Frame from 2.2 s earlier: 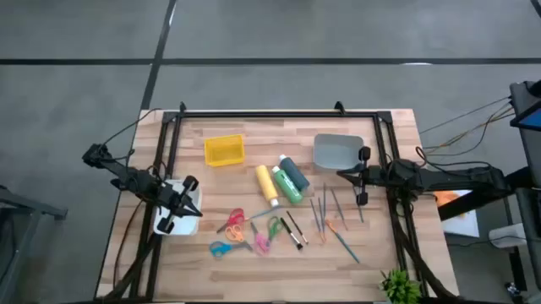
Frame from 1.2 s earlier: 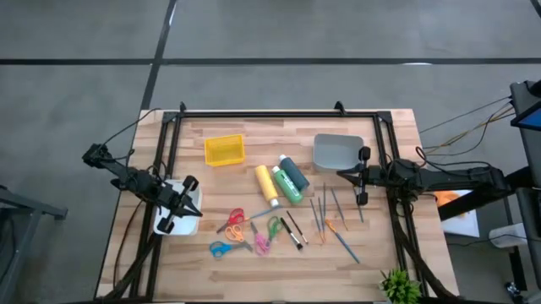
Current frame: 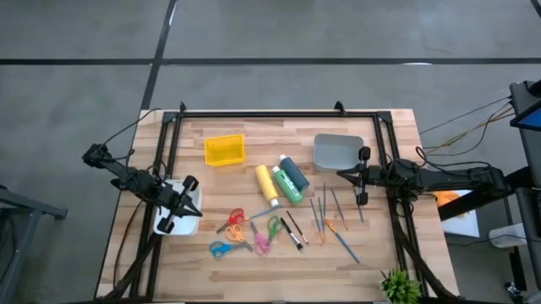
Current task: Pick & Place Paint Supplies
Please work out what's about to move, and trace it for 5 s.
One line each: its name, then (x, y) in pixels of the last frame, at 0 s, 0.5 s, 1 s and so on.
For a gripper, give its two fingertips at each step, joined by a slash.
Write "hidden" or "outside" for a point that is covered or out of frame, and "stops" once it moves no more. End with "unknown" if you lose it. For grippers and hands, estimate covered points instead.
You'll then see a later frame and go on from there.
robot's right gripper: (336, 173)/(336, 173) (341, 180)/(341, 179) (365, 178)/(364, 178) (336, 154)/(336, 154) (314, 154)/(314, 154) (300, 166)/(301, 166) (290, 169)/(293, 163) (287, 170)/(294, 158) (286, 169)/(293, 158) (285, 171)/(292, 160) (286, 173)/(293, 163)

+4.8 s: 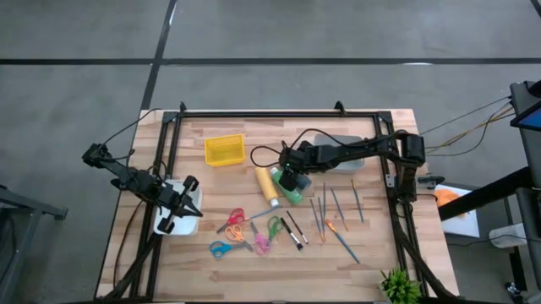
dark blue paint bottle: (295, 171) (297, 171) (298, 171) (297, 171) (299, 165) (318, 157) (334, 151) (335, 152) stops
robot's right gripper: (285, 173)/(292, 162) (286, 175)/(293, 164) (286, 174)/(292, 165) (286, 173)/(291, 165) (282, 166)/(286, 158) (311, 156)/(314, 146) (327, 154)/(329, 144) (329, 153)/(330, 143) (326, 152)/(328, 143) (327, 158)/(329, 149) (326, 160)/(329, 150)

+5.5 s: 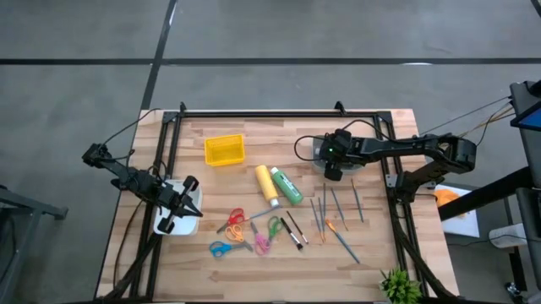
green paint bottle: (287, 186) (287, 186) (287, 186) (287, 186) (287, 186) (287, 186) (287, 186) (287, 185) (287, 183) (302, 172) (328, 160)
robot's right gripper: (325, 162)/(328, 149) (323, 152)/(329, 140) (309, 162)/(316, 150) (290, 186)/(297, 173) (281, 189)/(289, 176) (284, 191)/(292, 180) (287, 196)/(295, 185) (288, 195)/(294, 186) (288, 194)/(293, 186) (302, 180)/(306, 170) (333, 168)/(336, 157)

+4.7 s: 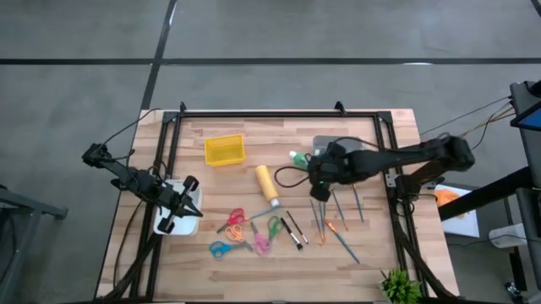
green paint bottle: (311, 166) (335, 158) (341, 158) (339, 160) stops
robot's right gripper: (316, 173)/(320, 163) (340, 165)/(342, 154) (343, 162)/(345, 152) (342, 167)/(343, 157) (341, 169)/(342, 159) (339, 170)/(341, 156) (329, 163)/(333, 149) (304, 169)/(311, 157) (276, 177)/(285, 165) (259, 183)/(268, 172) (256, 184)/(266, 174)

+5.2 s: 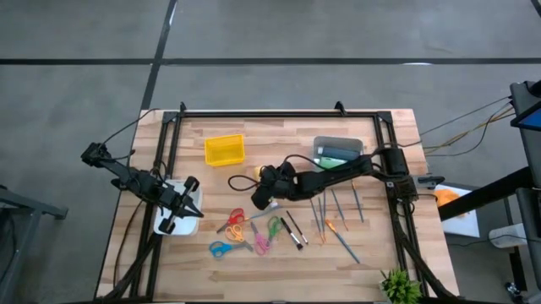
yellow paint bottle: (266, 185) (266, 185) (266, 186) (267, 186) (272, 181) (293, 169) (318, 160) (331, 156) stops
robot's right gripper: (257, 185)/(267, 175) (260, 188)/(270, 178) (263, 190)/(273, 181) (265, 189)/(271, 182) (268, 184)/(273, 175) (290, 173)/(295, 163) (326, 164)/(328, 153) (341, 157)/(343, 147) (333, 159)/(336, 149) stops

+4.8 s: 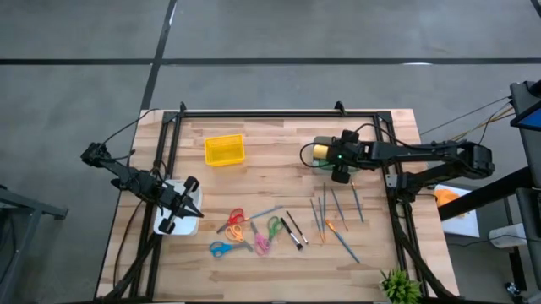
robot's left gripper: (203, 217)/(203, 217) (203, 217)/(203, 217) (203, 217)/(203, 217) (203, 217)/(203, 217) (203, 217)/(203, 217) (203, 217)/(203, 217) (203, 217)/(203, 217) (203, 217)/(203, 217) (203, 217)/(203, 217) (202, 213)/(202, 213) (221, 217)/(221, 217)
robot's right gripper: (332, 161)/(335, 149) (331, 162)/(335, 149) (327, 158)/(332, 145) (316, 168)/(320, 154) (300, 184)/(301, 168) stops

